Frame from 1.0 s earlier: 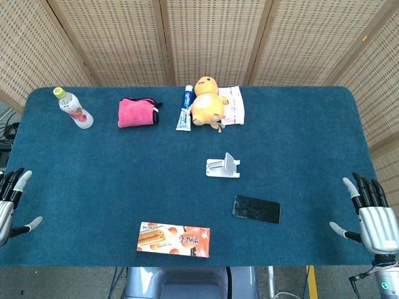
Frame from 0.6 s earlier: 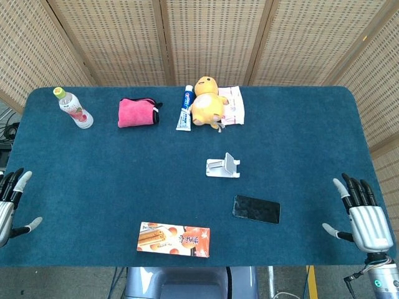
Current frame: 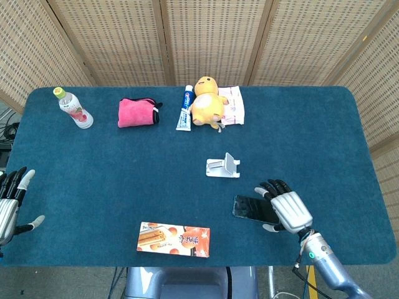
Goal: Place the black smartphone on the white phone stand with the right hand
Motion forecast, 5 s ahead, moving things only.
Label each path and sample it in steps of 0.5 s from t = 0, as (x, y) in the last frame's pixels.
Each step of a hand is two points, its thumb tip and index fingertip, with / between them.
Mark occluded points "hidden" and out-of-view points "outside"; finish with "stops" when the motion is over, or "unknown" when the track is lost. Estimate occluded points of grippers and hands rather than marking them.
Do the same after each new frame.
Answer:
black smartphone: (256, 209) (256, 209) (256, 209) (256, 209) (255, 209) (253, 209) (249, 190) (243, 161) (224, 153) (223, 150) (223, 150)
left hand: (44, 216)/(34, 171) (42, 215)/(32, 169) (42, 214)/(32, 168) (42, 214)/(32, 168) (41, 214)/(31, 168) (42, 214)/(31, 168) (42, 214)/(31, 168) (42, 212)/(30, 166) (39, 208)/(26, 162) stops
right hand: (264, 226)/(256, 189) (240, 222)/(233, 189) (243, 220)/(237, 189) (243, 220)/(240, 190) (242, 219)/(239, 190) (240, 220)/(237, 192) (235, 201)/(233, 171) (231, 173)/(233, 140) (214, 163)/(214, 133) (214, 158)/(215, 128) (213, 159)/(216, 129)

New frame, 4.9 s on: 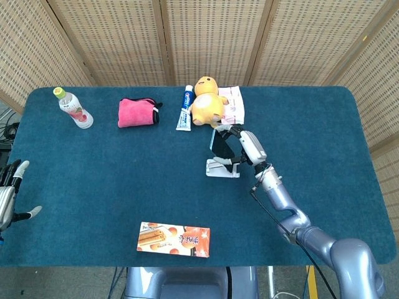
black smartphone: (223, 150) (223, 152) (224, 154) (226, 157) (227, 159) (226, 159) (225, 160) stops
right hand: (213, 158)/(216, 128) (214, 160)/(216, 130) (215, 162)/(217, 133) (217, 165)/(219, 137) (218, 166)/(220, 139) (216, 165)/(218, 138) (215, 166)/(217, 139) (215, 170)/(216, 143) (215, 174)/(214, 146) (218, 177)/(218, 139) (224, 178)/(225, 135)

